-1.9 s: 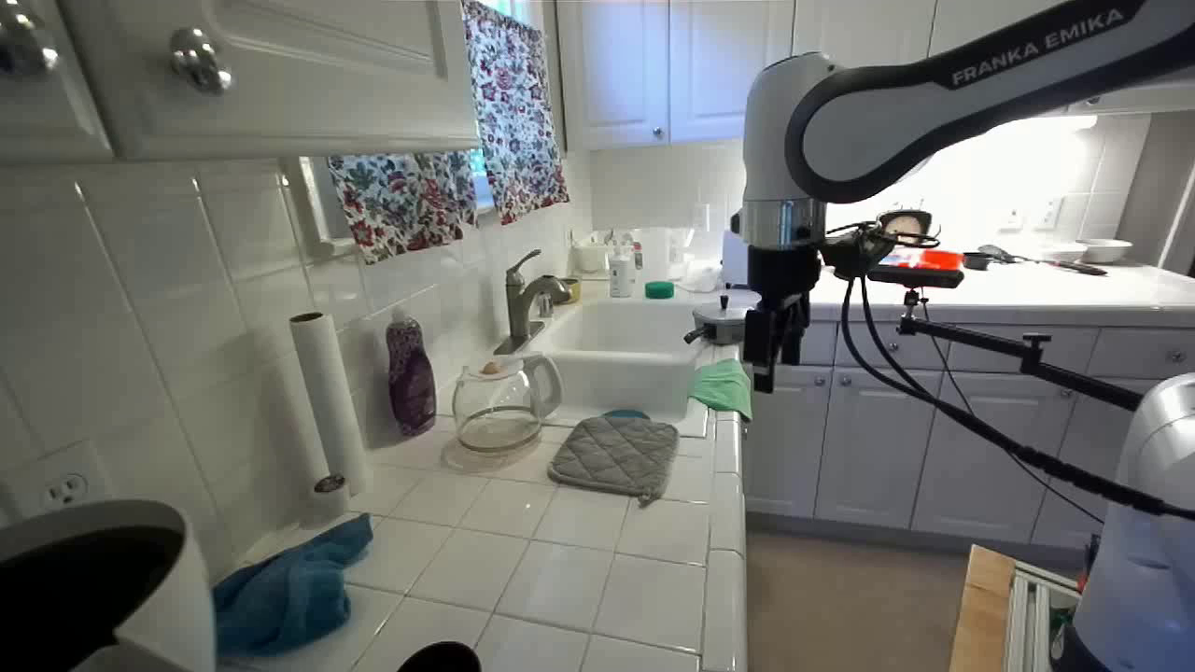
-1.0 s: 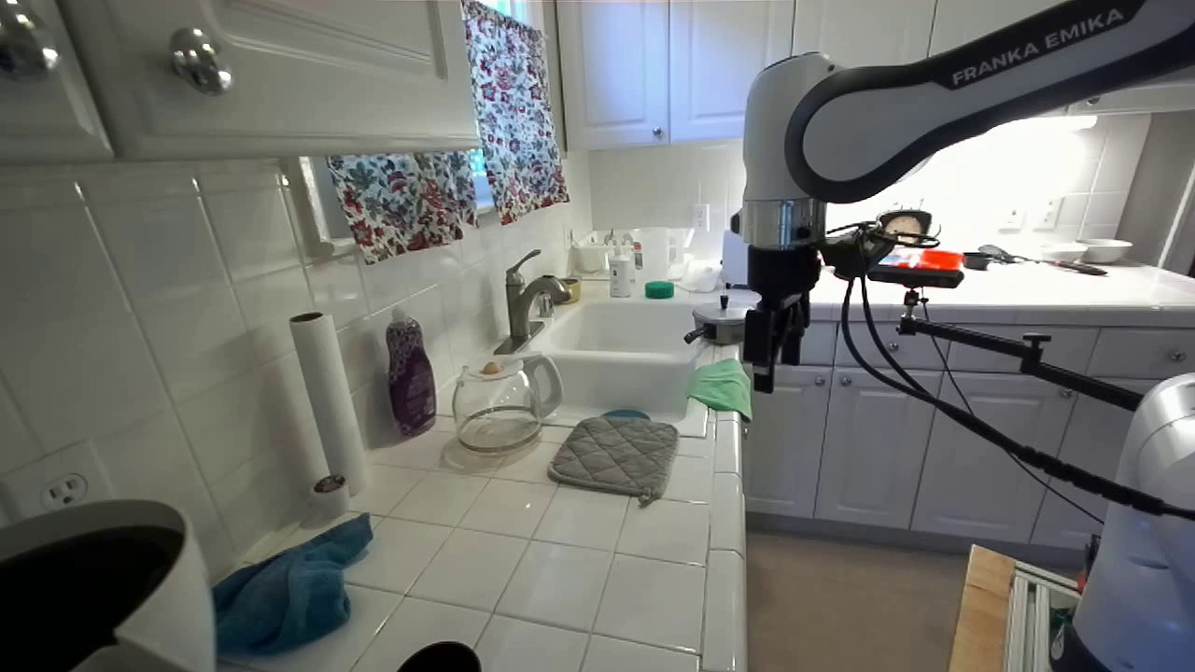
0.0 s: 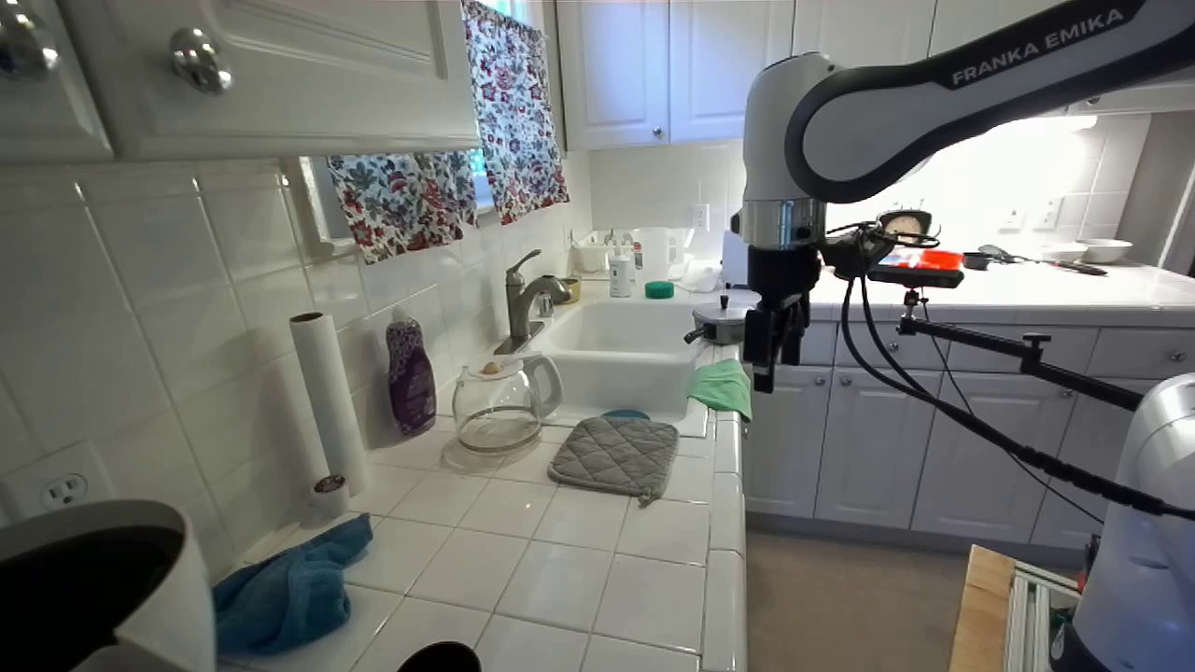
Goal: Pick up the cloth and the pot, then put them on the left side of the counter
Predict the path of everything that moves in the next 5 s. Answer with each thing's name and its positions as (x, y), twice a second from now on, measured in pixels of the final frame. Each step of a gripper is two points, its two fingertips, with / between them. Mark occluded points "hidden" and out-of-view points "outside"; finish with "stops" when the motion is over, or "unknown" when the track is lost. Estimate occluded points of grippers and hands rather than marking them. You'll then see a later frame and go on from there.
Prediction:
gripper: (789, 363)/(764, 388) (789, 358)/(763, 383) (796, 335)/(762, 348) (796, 336)/(753, 345) (783, 358)/(739, 366) (777, 363)/(735, 372) (775, 368)/(742, 384) (764, 380)/(735, 398) (747, 380)/(719, 399) (738, 384)/(713, 402) (735, 395)/(721, 405)

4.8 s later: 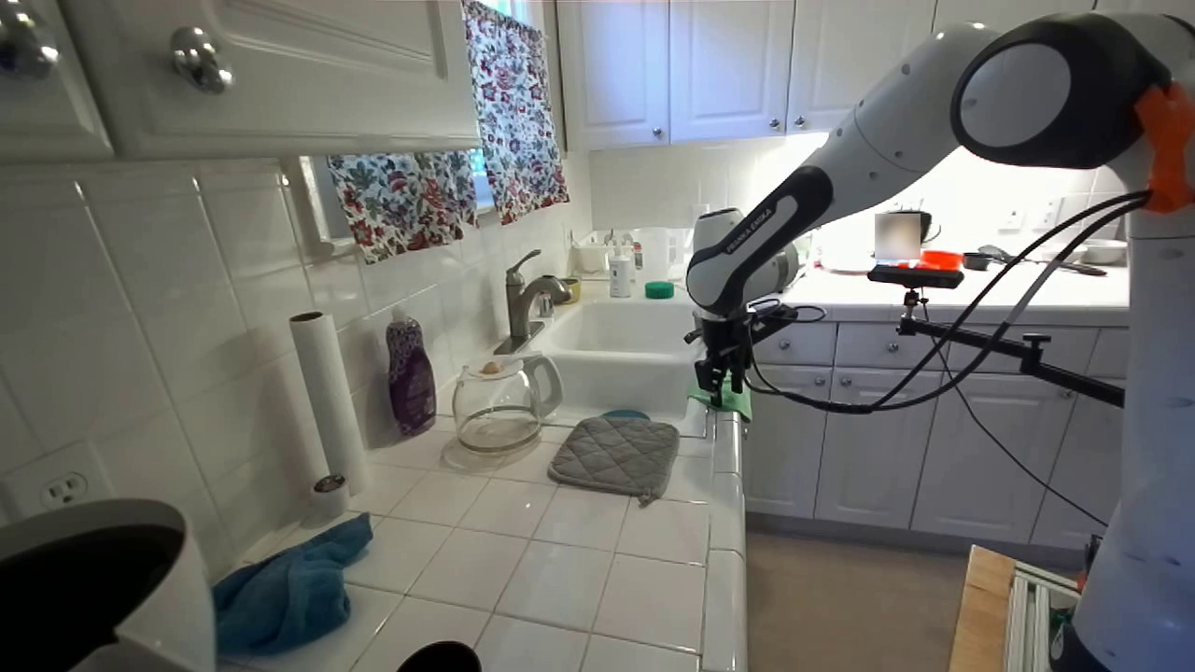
green cloth: (721, 388) (721, 389) (721, 390) (684, 397) (670, 400) (644, 411) (595, 436) (571, 464) (568, 486) (580, 498) (568, 509)
gripper: (737, 391)/(718, 404) (730, 398)/(725, 401) (721, 393)/(720, 394) (685, 368)/(684, 369) (684, 367)/(682, 368) (645, 369)/(644, 370) (579, 410)/(578, 411) (569, 434)/(568, 435) (564, 464)/(564, 465) (603, 462)/(603, 464) (584, 488)/(584, 490)

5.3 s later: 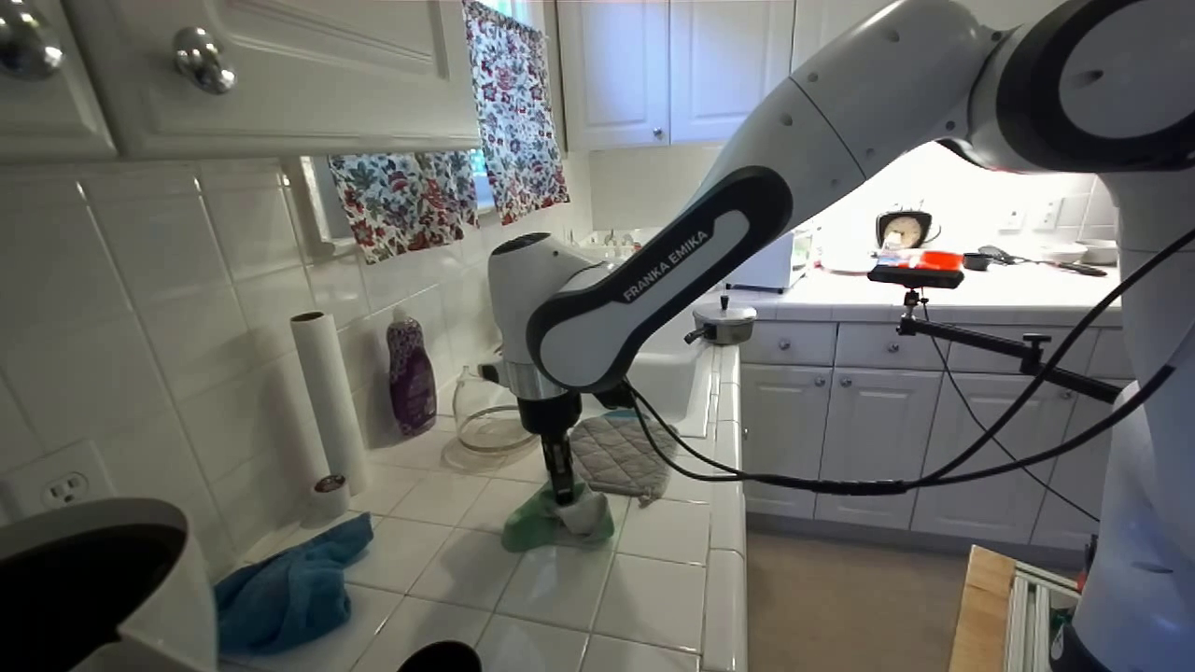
gripper: (564, 491)/(566, 499) (573, 440)/(570, 468) (651, 374)/(633, 402) (712, 331)/(684, 351) (720, 328)/(686, 344) (736, 307)/(695, 315) (734, 307)/(693, 313) (744, 306)/(703, 308) (750, 310)/(712, 305) (734, 321)/(701, 314) (728, 325)/(695, 319)

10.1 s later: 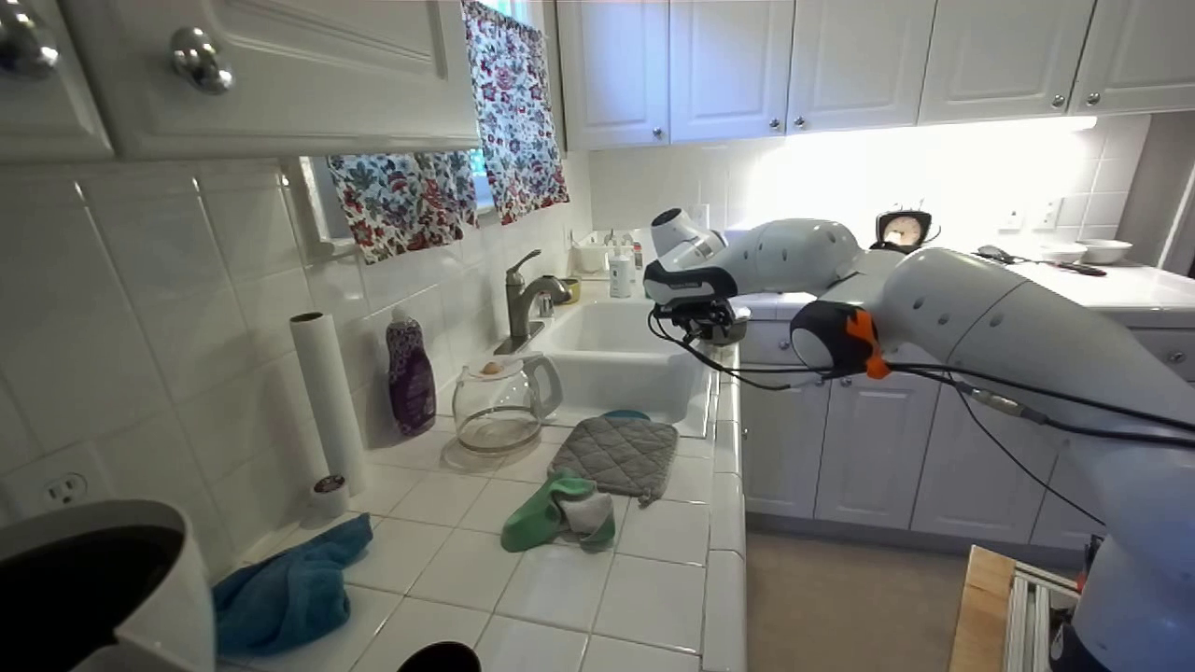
small metal pot with lid: (717, 325) (718, 325) (718, 325) (718, 324) (704, 310) (686, 299) (667, 290) (655, 292) (646, 306) (651, 325) (676, 330)
gripper: (726, 333)/(693, 333) (731, 333)/(700, 334) (722, 336)/(708, 336) (718, 332)/(704, 332) (701, 313)/(686, 313) (689, 308)/(675, 308) (665, 296)/(650, 297) (664, 298)/(650, 299) (633, 316)/(618, 317) (643, 335)/(630, 332) (660, 339)/(646, 336)

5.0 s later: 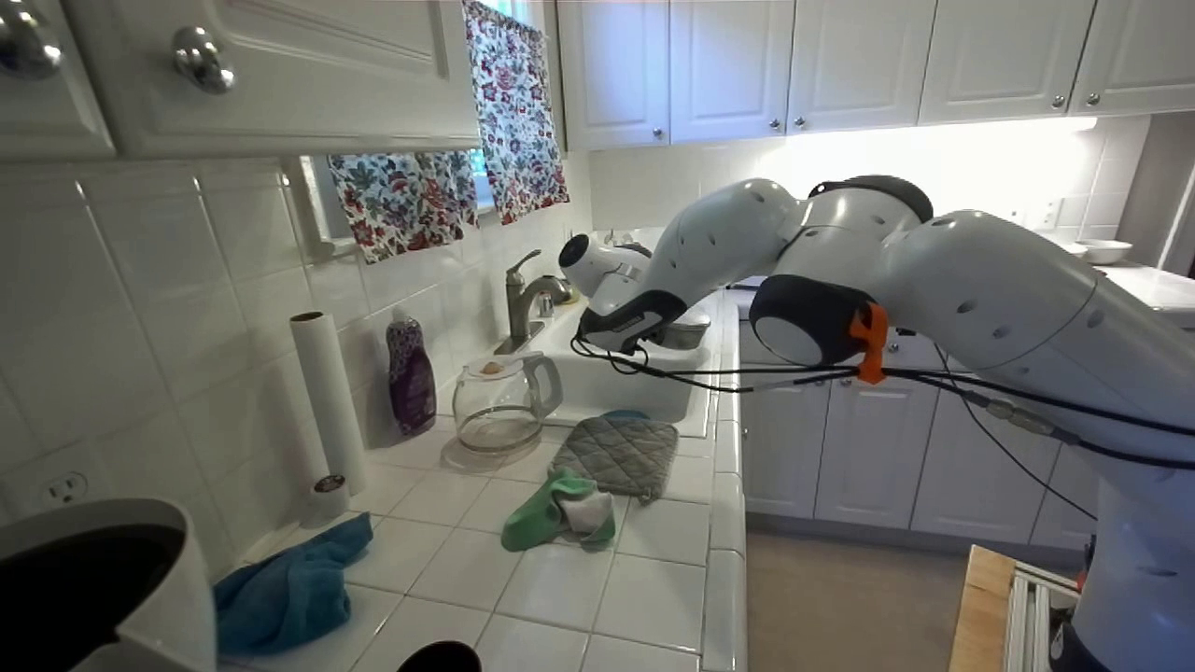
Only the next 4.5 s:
small metal pot with lid: (676, 330) (654, 339) (639, 330) (634, 333) (642, 344) (653, 351) (652, 351) hidden (607, 364) (603, 370)
glass coffee carafe: (502, 401) (502, 402) (493, 409) (489, 413) (489, 413) (489, 413) (489, 413) (486, 413) (479, 413) (474, 413)
gripper: (660, 339)/(646, 336) (643, 352)/(629, 350) (632, 342)/(617, 342) (629, 348)/(613, 349) (644, 364)/(628, 366) (657, 368)/(640, 371) (649, 376)/(632, 379) (622, 381)/(605, 385) (610, 406)/(591, 406) (594, 410)/(575, 409)

